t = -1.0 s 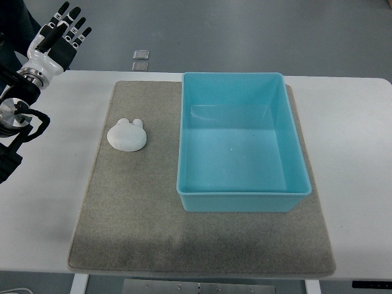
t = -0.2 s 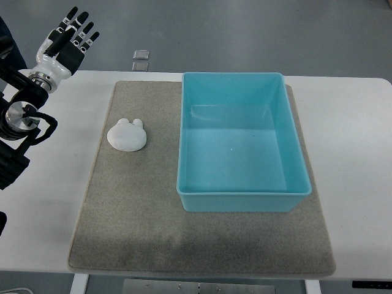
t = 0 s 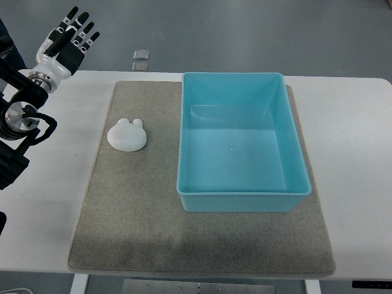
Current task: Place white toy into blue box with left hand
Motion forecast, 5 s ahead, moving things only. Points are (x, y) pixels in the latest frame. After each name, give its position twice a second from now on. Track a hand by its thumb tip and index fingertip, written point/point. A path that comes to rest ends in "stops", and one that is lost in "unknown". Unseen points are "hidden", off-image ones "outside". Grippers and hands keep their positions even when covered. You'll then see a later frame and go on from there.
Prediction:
white plush bunny toy: (127, 136) (127, 136) (127, 136) (127, 136) (127, 136) (127, 136) (127, 136) (127, 137) (126, 138) (126, 125) (151, 99)
black and white robot hand: (86, 14)/(77, 8) (92, 13)/(82, 4) (106, 33)/(97, 13) (114, 71)/(116, 36) (125, 116)/(133, 75) (119, 137)/(140, 95) (113, 143)/(137, 105) (114, 147)/(135, 116) (117, 146)/(130, 121) (120, 131)/(128, 109) (145, 105)/(154, 81)

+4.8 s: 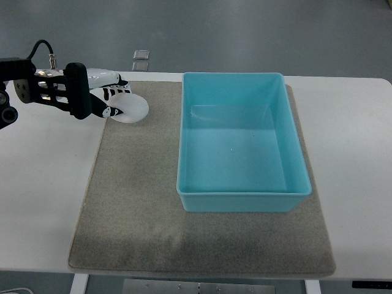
white plush bunny toy: (129, 107) (188, 87) (213, 124) (224, 145) (226, 152) stops
black and white robot hand: (123, 112)/(130, 90) (181, 92)/(192, 67) (206, 129)/(220, 105) (211, 150)/(239, 121) (215, 135)/(249, 92) (207, 82)/(219, 41) (178, 25)/(162, 0) (129, 17)/(110, 4) (101, 26)/(84, 18) (98, 39)/(84, 34) (97, 45)/(85, 40)

